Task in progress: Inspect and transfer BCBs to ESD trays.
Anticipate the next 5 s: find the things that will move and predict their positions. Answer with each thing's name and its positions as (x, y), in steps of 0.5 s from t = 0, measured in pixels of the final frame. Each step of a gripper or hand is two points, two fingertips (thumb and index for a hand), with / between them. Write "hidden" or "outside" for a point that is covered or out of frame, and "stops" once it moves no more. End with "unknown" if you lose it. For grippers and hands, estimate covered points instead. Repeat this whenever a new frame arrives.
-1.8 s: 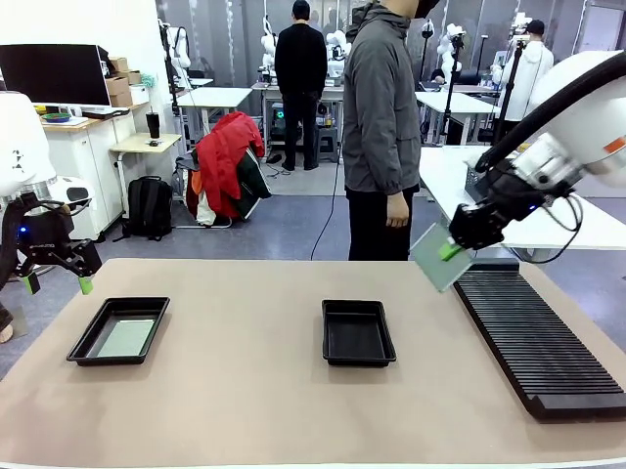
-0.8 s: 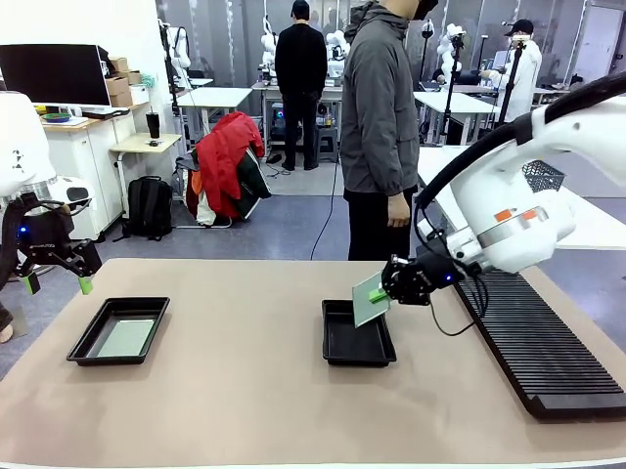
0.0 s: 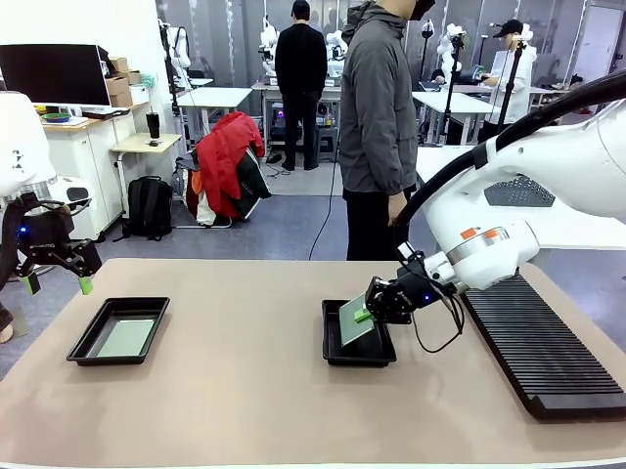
green circuit board: (356, 320) (353, 324) (353, 325) (353, 326) (352, 328) (353, 332) (354, 337) stops
robot's right gripper: (357, 318)/(357, 317) (351, 323)/(351, 322) (352, 322)/(352, 321) (353, 323)/(351, 320) (360, 329)/(342, 314) (378, 324)/(343, 309) (406, 306)/(361, 298) stops

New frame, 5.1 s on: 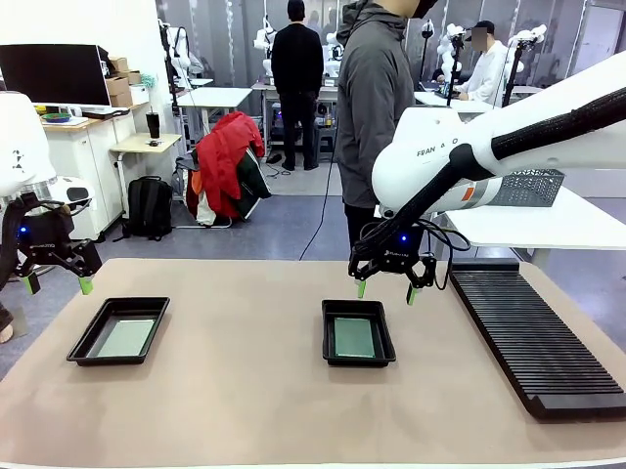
robot's left gripper: (85, 292)/(38, 291) (85, 292)/(38, 291) (127, 280)/(79, 278) (202, 279)/(154, 280) (261, 284)/(215, 286) (299, 290)/(255, 291) (328, 301)/(285, 300) (340, 316)/(298, 314) (342, 324)/(301, 322) stops
robot's right gripper: (407, 301)/(362, 294) (407, 301)/(362, 294) (424, 296)/(380, 284) (447, 298)/(408, 280) (462, 306)/(430, 284) (471, 311)/(442, 288) stops

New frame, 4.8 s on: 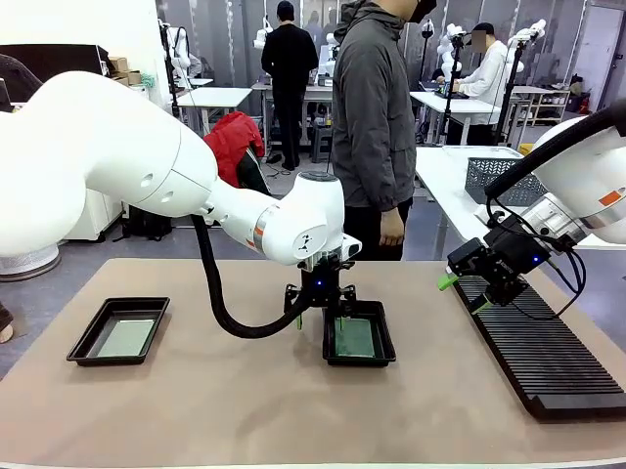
green circuit board: (354, 337) (354, 337) (354, 337) (354, 337) (354, 337) (353, 337) (354, 337) (353, 334) (343, 328) (325, 321) (306, 315)
black ESD tray: (357, 333) (357, 333) (357, 333) (357, 333) (357, 333) (356, 333) (357, 333) (355, 329) (344, 323) (325, 316) (306, 310)
human hand: (404, 236)/(399, 244) (401, 238)/(397, 246) (401, 238)/(397, 246) (403, 237)/(398, 245) (400, 237)/(396, 245) (399, 237)/(396, 245) (401, 235)/(397, 243) (408, 229)/(405, 236) (413, 223)/(409, 229) (412, 220)/(408, 227) (411, 217)/(407, 224)
robot's left gripper: (342, 327)/(302, 325) (341, 327)/(304, 325) (338, 328)/(312, 327) (334, 328)/(319, 328) (329, 327)/(325, 327) (328, 327)/(326, 327) (329, 327)/(327, 327) (329, 322)/(327, 322) (325, 319)/(324, 319) (311, 306)/(309, 307) (279, 304)/(278, 305)

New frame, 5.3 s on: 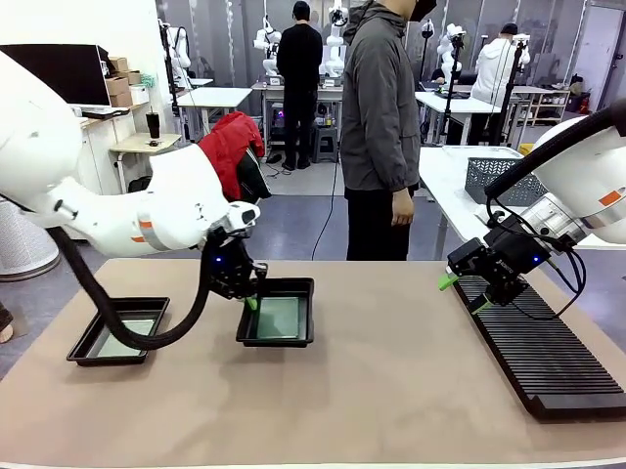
green circuit board: (278, 318) (239, 320) (217, 320) (215, 325) (213, 329) (210, 333) stops
black ESD tray: (278, 313) (237, 315) (215, 315) (213, 319) (210, 323) (207, 327) stops
human hand: (413, 216)/(409, 223) (414, 219)/(410, 226) (410, 219)/(406, 226) (409, 218)/(405, 225) (408, 218)/(404, 224) (407, 217)/(403, 224) (407, 219)/(403, 227) (406, 224)/(402, 231) (407, 229)/(403, 237) (409, 235)/(405, 243) (414, 236)/(410, 244)
robot's left gripper: (254, 306)/(253, 306) (214, 308)/(213, 308) (194, 308)/(192, 308) (187, 314)/(185, 315) (186, 318)/(185, 318) (186, 321)/(185, 322) (189, 321)/(184, 322) (191, 319)/(176, 321) (194, 309)/(158, 311) (185, 302)/(139, 301) (183, 299)/(137, 297)

